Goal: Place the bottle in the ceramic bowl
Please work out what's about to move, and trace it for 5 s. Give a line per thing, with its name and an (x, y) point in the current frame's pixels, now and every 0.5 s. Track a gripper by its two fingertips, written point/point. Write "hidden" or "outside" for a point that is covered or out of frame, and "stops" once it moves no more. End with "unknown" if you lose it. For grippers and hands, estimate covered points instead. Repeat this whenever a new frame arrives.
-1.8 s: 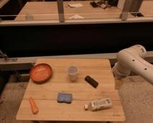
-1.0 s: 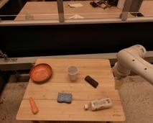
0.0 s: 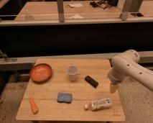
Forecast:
clear plastic bottle with white label: (99, 105) (99, 105) (99, 105) (99, 105) (99, 105) (99, 105) (99, 105) (99, 104) (98, 102) (96, 101) (94, 99)
robot's right gripper: (113, 93)/(109, 78) (110, 98)/(105, 82) (107, 102)/(102, 86) (106, 105)/(101, 89) (104, 109)/(99, 92) (103, 110)/(98, 93) (102, 110)/(98, 94) (101, 108)/(98, 95) (100, 106)/(98, 96) (97, 101)/(97, 98) (95, 98)/(95, 95)

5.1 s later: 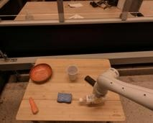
clear plastic bottle with white label: (93, 98) (91, 95) (88, 92) (85, 89) (81, 86) (76, 83) (72, 80) (70, 77) (67, 74) (64, 72) (61, 71)
robot's right gripper: (95, 97)/(94, 95) (92, 94)/(92, 92) (89, 91)/(89, 89) (85, 88)/(85, 85) (82, 86)/(81, 83) (76, 82)/(76, 80) (73, 79)/(73, 77) (70, 76)/(70, 75) (66, 74)/(66, 72) (63, 71)/(63, 70) (61, 70)/(60, 68)

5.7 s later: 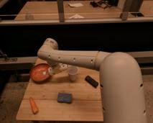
clear plastic bottle with white label: (57, 69) (53, 68) (50, 67) (49, 67) (47, 67) (46, 67) (45, 67) (44, 66) (43, 66) stops
robot's right gripper: (57, 68)/(56, 67) (53, 66)/(53, 65) (51, 65)/(51, 64) (49, 65)/(49, 64) (48, 65)/(47, 64) (47, 66)/(47, 64) (46, 66)/(46, 63) (46, 66)/(44, 62) (45, 66)/(43, 62) (45, 67)/(43, 61) (45, 67)/(42, 61)

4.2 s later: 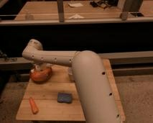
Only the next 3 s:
clear plastic bottle with white label: (43, 66) (42, 66) (42, 66) (42, 65) (42, 66) (43, 66) (43, 72)
robot's right gripper: (44, 66)/(43, 62) (45, 67)/(43, 61) (45, 68)/(42, 60) stops

